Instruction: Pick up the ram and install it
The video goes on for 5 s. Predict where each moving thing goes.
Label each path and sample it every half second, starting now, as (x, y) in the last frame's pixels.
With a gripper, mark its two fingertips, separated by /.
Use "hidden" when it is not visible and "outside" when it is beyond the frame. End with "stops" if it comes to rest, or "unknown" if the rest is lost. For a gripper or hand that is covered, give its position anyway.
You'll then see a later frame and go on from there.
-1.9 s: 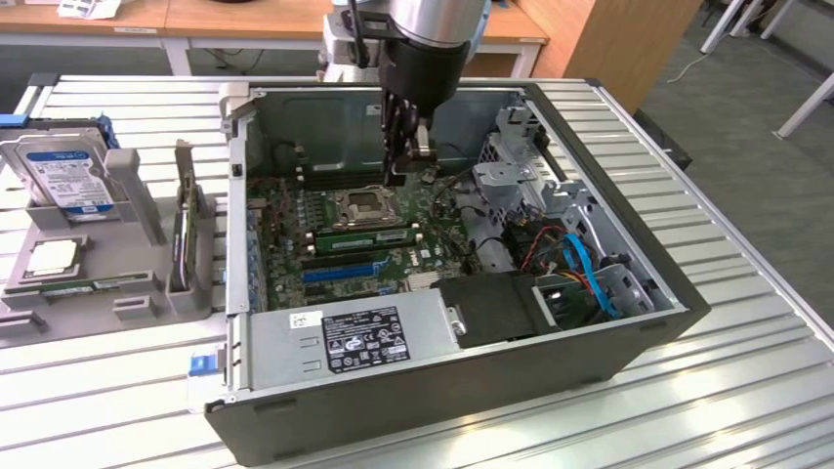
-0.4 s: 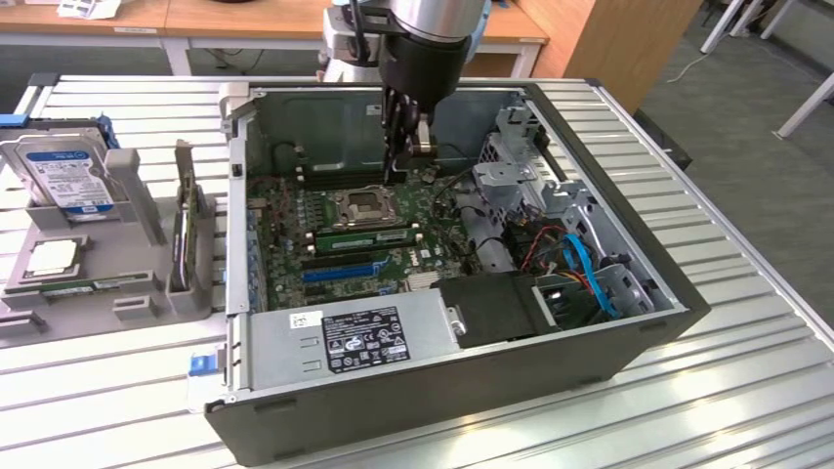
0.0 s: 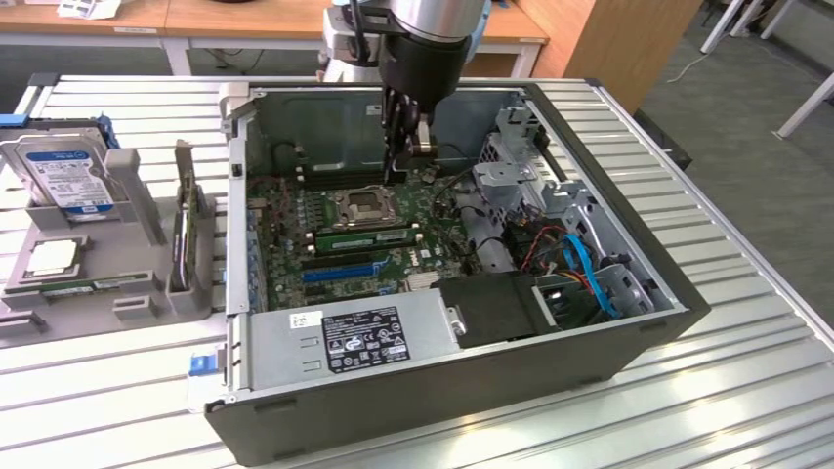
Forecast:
black robot gripper: (395, 185)/(394, 171) (394, 181)/(394, 173) (394, 179)/(394, 175) (394, 179)/(394, 176) (401, 178)/(401, 176) (408, 178)/(408, 175) (415, 178)/(415, 175) (422, 177)/(422, 175) (426, 177)/(426, 175) stops

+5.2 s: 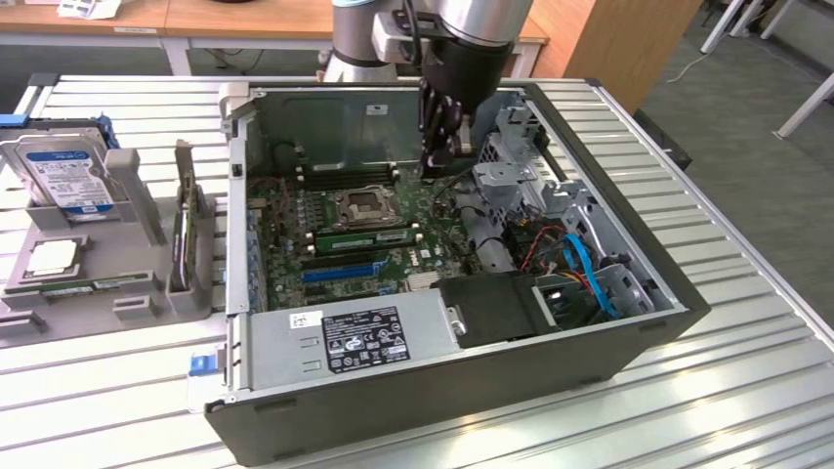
black robot gripper: (430, 177)/(430, 175) (429, 180)/(429, 177) (428, 183)/(428, 180) (427, 185)/(427, 182) (427, 188)/(427, 185) (427, 191)/(427, 189) (426, 194)/(426, 192) (426, 197)/(426, 194) (425, 199)/(425, 196) stops

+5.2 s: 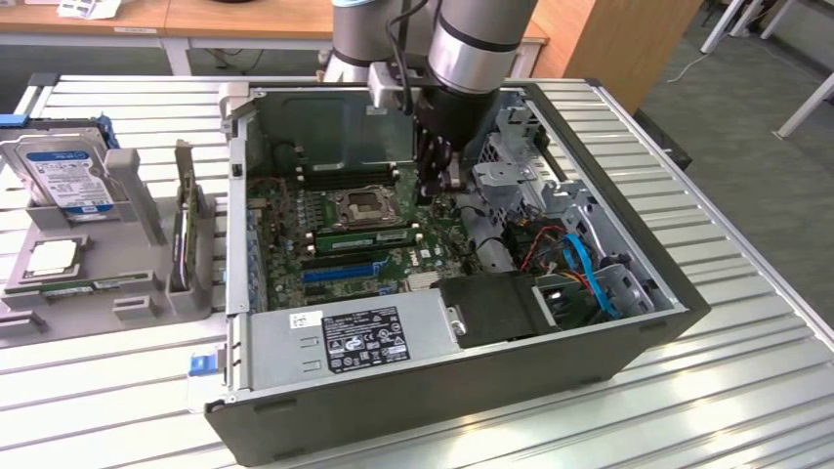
black robot gripper: (424, 205)/(424, 202) (423, 206)/(423, 204) (422, 209)/(422, 206) (421, 212)/(421, 209) (420, 215)/(420, 212) (419, 218)/(419, 215) (418, 220)/(418, 218) stops

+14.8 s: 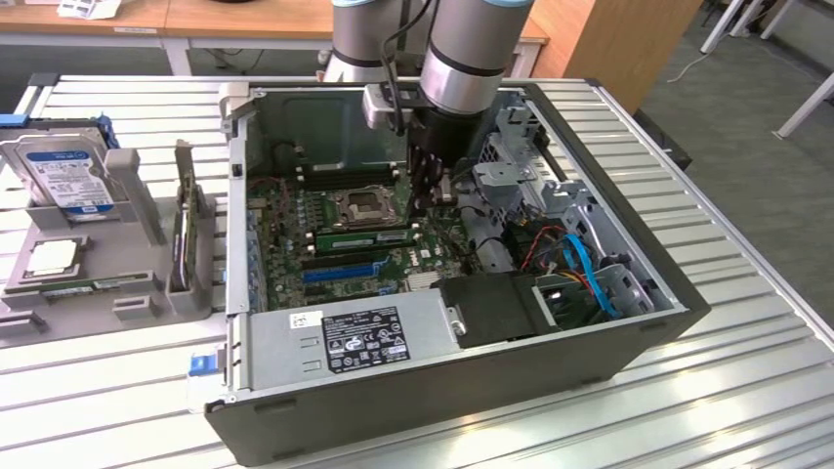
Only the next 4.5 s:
black robot gripper: (417, 216)/(417, 214) (415, 216)/(415, 214) (410, 217)/(410, 214) (400, 218)/(400, 215) (388, 219)/(388, 216) (371, 220)/(371, 218) (359, 222)/(359, 219) (354, 222)/(354, 220) (349, 223)/(349, 221) (343, 224)/(343, 221)

